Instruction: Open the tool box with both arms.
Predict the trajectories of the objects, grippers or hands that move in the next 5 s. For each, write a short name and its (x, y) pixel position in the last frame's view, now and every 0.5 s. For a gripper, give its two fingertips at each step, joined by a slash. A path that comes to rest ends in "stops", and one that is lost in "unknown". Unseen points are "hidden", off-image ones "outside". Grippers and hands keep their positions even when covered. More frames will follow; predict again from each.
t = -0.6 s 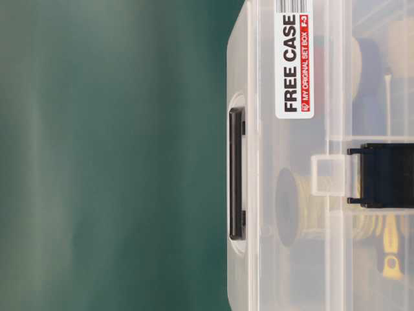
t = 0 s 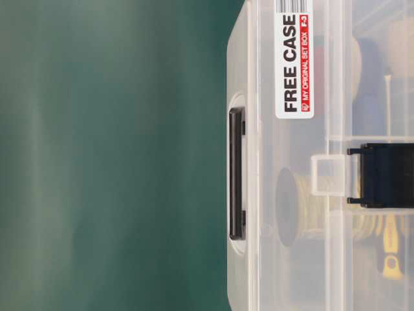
clear plastic toolbox lid: (278, 170) (278, 170) (278, 170) (278, 170) (278, 171) (275, 170) (264, 169) (231, 166) (214, 165) (208, 164) (202, 164)
right gripper: outside outside outside outside (242, 3)/(246, 2) (237, 4)/(241, 2) (230, 4)/(235, 2) outside outside outside (170, 26)/(177, 23)

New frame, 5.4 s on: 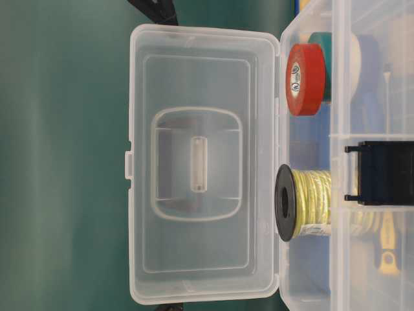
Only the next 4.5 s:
clear plastic toolbox lid: (201, 165) (206, 170) (210, 171) (226, 170) stops
right gripper: (172, 30)/(179, 27) (177, 41)/(183, 39) (181, 48)/(188, 45) (188, 24)/(195, 21) (185, 21)/(193, 18) (195, 23)/(211, 12) (206, 14)/(215, 9) outside outside outside
left gripper: (176, 300)/(182, 301) (180, 298)/(187, 300) (184, 295)/(191, 298) outside outside outside outside outside outside outside

